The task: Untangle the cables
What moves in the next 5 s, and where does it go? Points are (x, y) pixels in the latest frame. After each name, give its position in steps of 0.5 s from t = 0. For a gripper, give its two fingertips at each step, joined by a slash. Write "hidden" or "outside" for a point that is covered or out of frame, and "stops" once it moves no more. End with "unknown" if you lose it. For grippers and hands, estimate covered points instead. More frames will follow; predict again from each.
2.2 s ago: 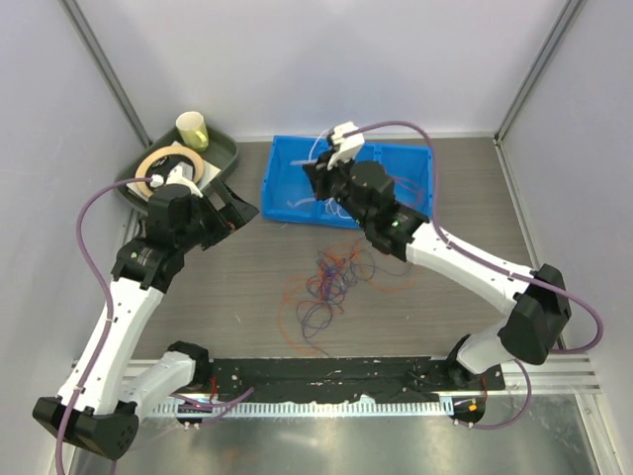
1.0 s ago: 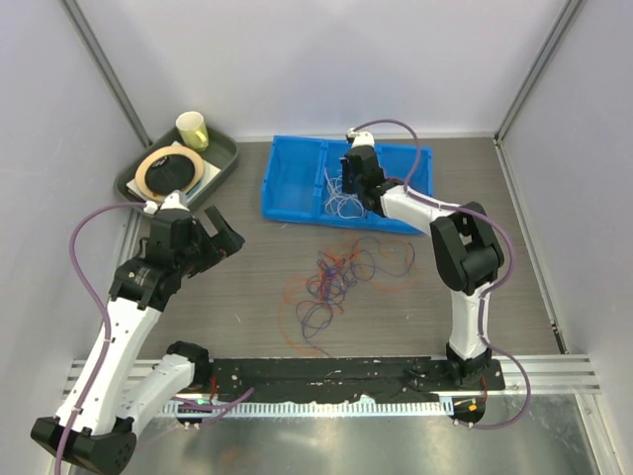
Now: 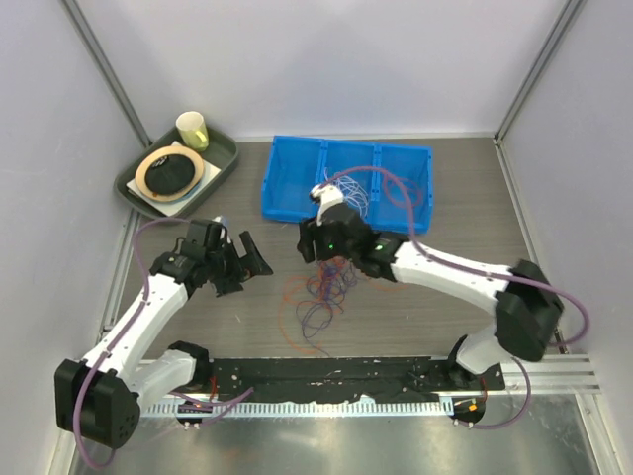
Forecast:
dark purple cable: (374, 260) (374, 260) (374, 260) (374, 260) (372, 259) (345, 252) (371, 194) (374, 183) (342, 186) (279, 174) (248, 137)
orange cable: (313, 295) (313, 295) (313, 295) (313, 295) (313, 295) (313, 293) (316, 291) (316, 291) (314, 290) (307, 287) (300, 283)
robot's left gripper: (243, 287)/(270, 271) (240, 290)/(268, 274) (239, 291)/(267, 274) (241, 286)/(269, 270) (247, 282)/(274, 267) (274, 274)/(296, 263) (299, 282)/(323, 275) (338, 257)/(363, 263) (363, 248)/(363, 248) (282, 162)/(283, 162) (260, 115)/(260, 115)
robot's right gripper: (301, 246)/(321, 238) (309, 259)/(325, 252) (322, 256)/(333, 251) (326, 257)/(332, 254) (320, 249)/(321, 249) (313, 213)/(313, 212) (376, 131)/(377, 131) (383, 122)/(384, 122) (397, 117)/(398, 117) (358, 207)/(393, 204) (324, 249)/(353, 235)

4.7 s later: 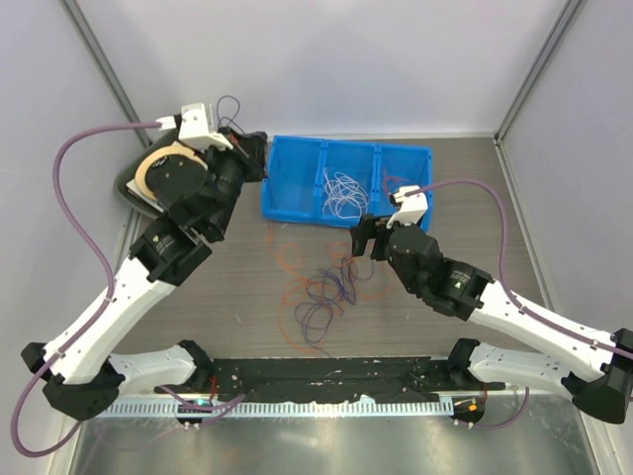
dark purple cable: (247, 141) (248, 134) (247, 135) (227, 133) (235, 128) (282, 133) (300, 171) (299, 178) stops
orange cable: (301, 283) (300, 282) (305, 283) (322, 283) (335, 283) (336, 282) (337, 280) (342, 268) (352, 239) (346, 229) (329, 239)
purple cable: (332, 287) (332, 287) (332, 287) (332, 287) (332, 287) (332, 287) (332, 287) (335, 288) (342, 291) stops
purple cable: (316, 315) (316, 315) (316, 315) (316, 315) (316, 315) (316, 315) (316, 315) (320, 316) (331, 320) (336, 322) (338, 323)
robot's left gripper: (261, 132)/(262, 132) (262, 119)/(263, 118) (259, 124)/(259, 124) (238, 127)/(239, 127) (245, 125)/(246, 125) (285, 117)/(285, 117) (286, 155)/(316, 151) (278, 182)/(314, 178) (295, 256)/(322, 266) (331, 245)/(354, 260) (325, 234)/(325, 234)
robot's right gripper: (352, 228)/(386, 224) (300, 261)/(325, 242) (284, 267)/(285, 267) (387, 247)/(388, 247) (405, 246)/(405, 247) (406, 248)/(407, 248) (407, 244)/(408, 244) (383, 215)/(384, 215) (357, 163)/(358, 163) (324, 155)/(324, 155) (340, 164)/(343, 163)

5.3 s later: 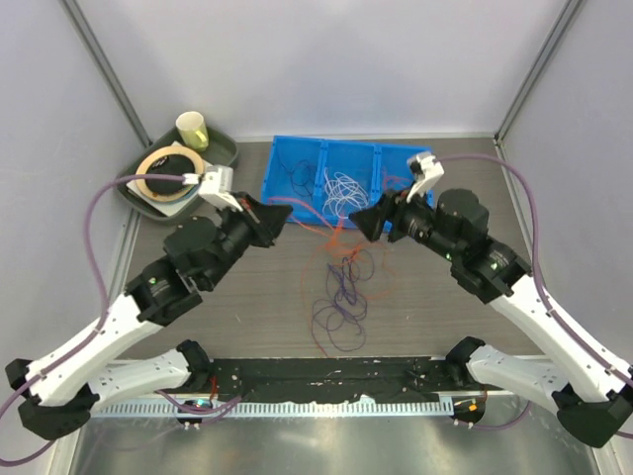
orange cable: (316, 248) (296, 237) (302, 241) (298, 249) (298, 246) (314, 249) (354, 197) (397, 143) (395, 147) (415, 150) (407, 164)
robot's left gripper: (291, 206)/(291, 206) (286, 203)/(286, 203) (298, 209)/(298, 209) (299, 208)/(299, 208) (295, 206)/(295, 206) (272, 204)/(279, 202) (257, 211)/(292, 204) (242, 230)/(278, 223) (231, 243)/(268, 235) (236, 254)/(273, 247) (235, 255)/(272, 247)
robot's right gripper: (351, 214)/(372, 206) (321, 253)/(338, 234) (306, 237)/(324, 221) (284, 260)/(295, 240) (278, 248)/(283, 237) (289, 223)/(290, 223) (354, 121)/(354, 121) (398, 74)/(399, 74) (415, 76)/(416, 76) (433, 71)/(434, 72) (423, 90)/(424, 90)

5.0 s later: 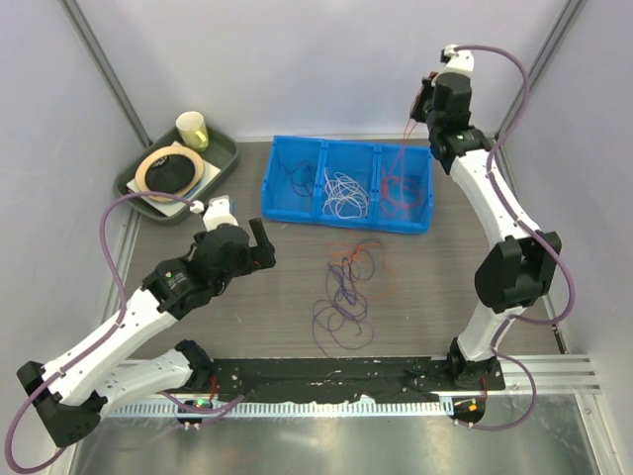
orange cable: (407, 165) (401, 187) (400, 191) (401, 198) stops
orange cable: (363, 264) (363, 264) (363, 264) (363, 264) (363, 264) (363, 264) (363, 264) (368, 263) (386, 246) (460, 225) (444, 202)
purple cable: (349, 279) (349, 279) (349, 279) (349, 279) (349, 279) (349, 279) (349, 279) (354, 278) (319, 274) (281, 274) (278, 274)
purple cable: (344, 295) (344, 295) (344, 295) (344, 295) (344, 295) (344, 295) (344, 295) (348, 294) (300, 279) (265, 277) (262, 277)
purple cable: (341, 324) (341, 324) (341, 324) (341, 324) (341, 324) (341, 324) (341, 324) (351, 324) (303, 309) (275, 301) (273, 301)
robot's left gripper: (235, 255)/(271, 247) (237, 264)/(273, 255) (246, 270)/(281, 262) (245, 271)/(280, 263) (250, 271)/(284, 263) (273, 285)/(305, 277) (304, 302)/(333, 298) (339, 294)/(340, 294) (268, 279)/(268, 279) (231, 280)/(232, 280) (233, 280)/(234, 280)
robot's right gripper: (421, 98)/(421, 98) (410, 144)/(411, 144) (409, 155)/(409, 155) (401, 181)/(411, 182) (396, 162)/(424, 164) (380, 236)/(409, 242) (380, 275)/(397, 280) (388, 278)/(389, 278) (426, 229)/(427, 229) (464, 184)/(465, 184) (439, 124)/(440, 124)

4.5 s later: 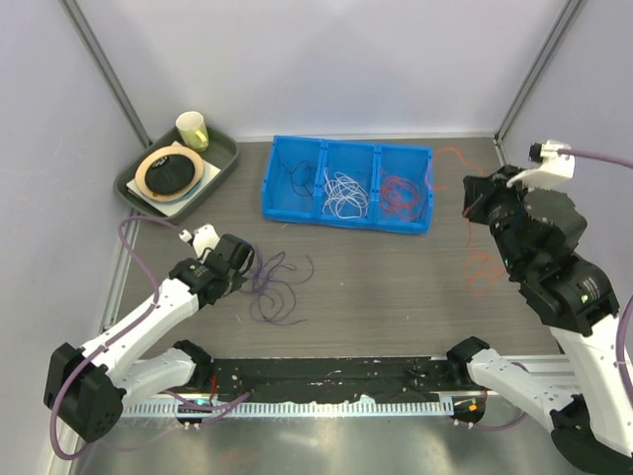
orange cable: (467, 223) (442, 200) (416, 178) (402, 181) (398, 197) stops
purple cable: (278, 274) (278, 274) (279, 274) (281, 274) (283, 273) (288, 272) (293, 270) (290, 271) (304, 259) (360, 227) (409, 195)
purple cable: (262, 277) (263, 277) (263, 277) (265, 277) (267, 277) (273, 277) (279, 277) (278, 278) (287, 282) (317, 281) (329, 264)
purple cable: (273, 301) (273, 301) (274, 301) (275, 301) (276, 302) (283, 304) (290, 305) (291, 305) (300, 301) (327, 290) (345, 288)
robot's left gripper: (231, 281)/(231, 281) (233, 280)/(234, 280) (236, 283)/(236, 283) (239, 284)/(239, 284) (241, 285)/(242, 285) (252, 285)/(252, 284) (264, 284)/(264, 284) (264, 289)/(264, 289) (237, 278)/(237, 278) (199, 262)/(199, 261) (207, 271)/(229, 257)
robot's right gripper: (465, 178)/(466, 178) (438, 121)/(439, 121) (439, 108)/(440, 108) (419, 141)/(419, 141) (405, 182)/(406, 182) (403, 174)/(423, 178) (340, 215)/(362, 211) (293, 264)/(311, 262) (323, 240)/(324, 240) (434, 198)/(435, 198) (428, 171)/(429, 171)

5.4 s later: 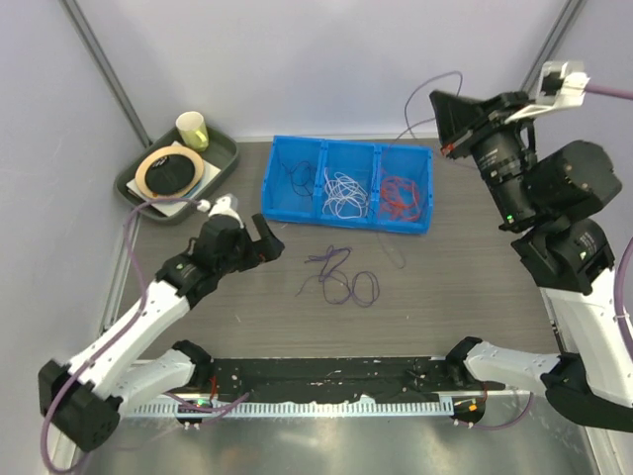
purple cable: (412, 150) (384, 96) (324, 82) (294, 103) (291, 136) (285, 124) (294, 100) (297, 98) (271, 108) (284, 105) (283, 108)
purple cable: (329, 264) (329, 264) (330, 262) (307, 261) (256, 258) (244, 261) (240, 263) (238, 263) (240, 292) (248, 302) (248, 303)
robot's left gripper: (251, 255)/(282, 245) (299, 247)/(329, 245) (322, 258)/(324, 258) (303, 260)/(304, 260) (248, 253)/(248, 253) (234, 259)/(234, 259) (229, 261)/(229, 260) (229, 260)/(229, 260) (230, 265)/(265, 258) (270, 223)/(304, 226) (308, 202)/(309, 202)
robot's right gripper: (435, 92)/(436, 92) (417, 11)/(418, 11) (333, 19)/(334, 19) (292, 63)/(293, 63) (294, 95)/(295, 95) (284, 83)/(285, 83) (298, 22)/(299, 22) (302, 10)/(303, 10) (271, 65)/(272, 64) (284, 58)/(285, 58) (277, 72)/(278, 72)

